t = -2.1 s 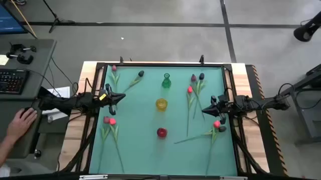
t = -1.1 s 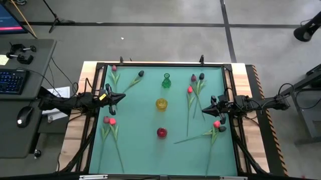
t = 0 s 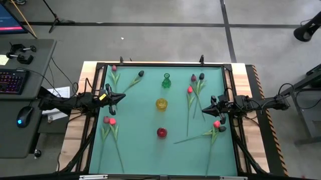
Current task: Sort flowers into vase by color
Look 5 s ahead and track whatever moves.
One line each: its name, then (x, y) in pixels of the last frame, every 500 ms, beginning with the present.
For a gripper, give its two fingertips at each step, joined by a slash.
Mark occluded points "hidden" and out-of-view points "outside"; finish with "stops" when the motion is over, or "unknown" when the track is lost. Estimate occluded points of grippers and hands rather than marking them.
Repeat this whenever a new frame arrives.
black tulip: (128, 88) (128, 88) (128, 88) (128, 88) (128, 88) (128, 88) (128, 88) (140, 64) (153, 44) (164, 53) (165, 58)
robot's left gripper: (126, 96)/(126, 96) (126, 96)/(126, 96) (124, 93)/(124, 93) (126, 81)/(126, 81) (128, 78)/(131, 79) (129, 81)/(135, 85) (129, 83)/(134, 87) (133, 70)/(133, 70) (158, 45)/(158, 45) (166, 52)/(166, 52) (167, 56)/(167, 56)

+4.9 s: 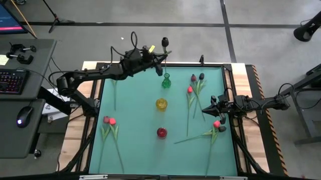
black tulip: (166, 57) (165, 61) (165, 69) stops
black tulip: (201, 136) (201, 136) (201, 136) (201, 136) (201, 136) (201, 136) (201, 136) (201, 136) (201, 136) (201, 134) (214, 136)
red tulip: (212, 147) (212, 147) (212, 147) (212, 147) (212, 147) (212, 147) (212, 147) (212, 147) (212, 147) (211, 147) (201, 140)
robot's left gripper: (167, 55)/(167, 55) (165, 56)/(166, 57) (164, 59)/(168, 65) (148, 63)/(153, 70) (147, 69)/(151, 74) (145, 66)/(150, 70) (143, 68)/(148, 73) (139, 68)/(144, 73) stops
robot's right gripper: (202, 111)/(202, 111) (202, 111)/(202, 111) (202, 111)/(202, 111) (202, 111)/(202, 111) (202, 109)/(202, 109) (201, 81)/(201, 81) (207, 125)/(208, 125) (202, 134)/(210, 137) (201, 133)/(209, 136) (202, 132)/(208, 134) (202, 133)/(203, 133)

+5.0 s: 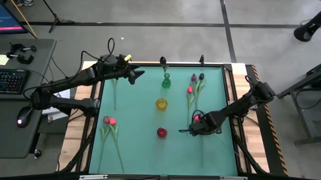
black tulip: (214, 136) (205, 140) (204, 134) (206, 124) (207, 118) (195, 88) (182, 61) (176, 58) (173, 57) (174, 62) (174, 69)
red tulip: (201, 140) (199, 131) (199, 124) (200, 118) (198, 111) (206, 110) stops
robot's left gripper: (140, 67)/(144, 72) (140, 65)/(145, 70) (141, 65)/(145, 70) (141, 63)/(145, 68) (141, 63)/(145, 68) (143, 64)/(146, 70) (141, 62)/(142, 69) (133, 58)/(134, 66) stops
robot's right gripper: (202, 133)/(203, 133) (202, 139)/(202, 139) (202, 130)/(202, 130) (205, 123)/(205, 123) (205, 113)/(205, 113) (192, 87)/(192, 87) (178, 56)/(178, 56) (174, 56)/(174, 56) (172, 58)/(172, 58) (172, 64)/(174, 61) (183, 78)/(188, 72)

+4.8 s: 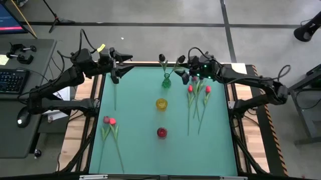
robot's right gripper: (175, 72)/(180, 66) (195, 84)/(202, 81) (197, 83)/(204, 84) (200, 81)/(205, 82) (203, 81)/(207, 82) (200, 83)/(204, 84) (197, 84)/(202, 85) (196, 90)/(201, 89) (197, 89)/(202, 89) (198, 94)/(202, 93) (198, 93)/(202, 92)

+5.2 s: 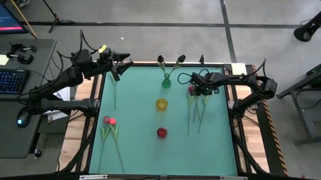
black tulip: (198, 99) (198, 99) (198, 97) (199, 86) (197, 64) (184, 63) (171, 61) (170, 60) (170, 64) (172, 71) (172, 71)
robot's right gripper: (199, 95)/(203, 94) (196, 94)/(201, 94) (197, 95)/(201, 95) (199, 86)/(199, 86) (192, 63)/(192, 63) (174, 67)/(174, 67) (170, 59)/(170, 59) (169, 58)/(169, 58) (167, 63)/(170, 61) (169, 69)/(175, 63) (177, 64)/(183, 57)

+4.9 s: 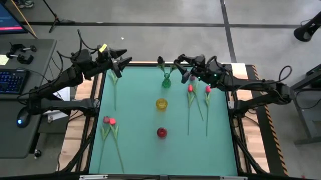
red tulip: (207, 109) (207, 109) (207, 109) (207, 109) (206, 106) (202, 97) (192, 90) (175, 96) (173, 102) (171, 106) (168, 109)
robot's left gripper: (127, 51)/(132, 57) (129, 51)/(134, 58) (135, 54)/(140, 60) (137, 56)/(142, 62) (138, 56)/(142, 63) (138, 56)/(142, 63) (135, 53)/(140, 59) stops
robot's right gripper: (175, 64)/(181, 58) (185, 70)/(190, 65) (206, 96)/(214, 94) (205, 98)/(213, 96) (204, 104)/(211, 102) (206, 98)/(206, 98) (189, 84)/(189, 84) (171, 92)/(171, 92) (173, 103)/(173, 103) (167, 106)/(167, 106) (166, 106)/(166, 106)

